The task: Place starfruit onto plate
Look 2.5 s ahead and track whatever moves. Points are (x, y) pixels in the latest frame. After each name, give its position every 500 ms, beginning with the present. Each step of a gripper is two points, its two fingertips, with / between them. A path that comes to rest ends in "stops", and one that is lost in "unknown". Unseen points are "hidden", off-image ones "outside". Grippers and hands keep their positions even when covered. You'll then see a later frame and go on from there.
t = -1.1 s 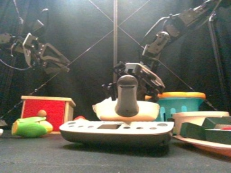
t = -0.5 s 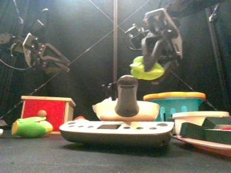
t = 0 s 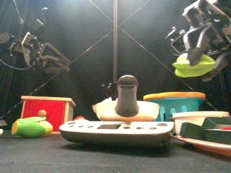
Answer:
green starfruit: (194, 65) (229, 68) hidden hidden hidden hidden
robot's right gripper: (181, 59)/(196, 77) (227, 56)/outside outside outside outside outside

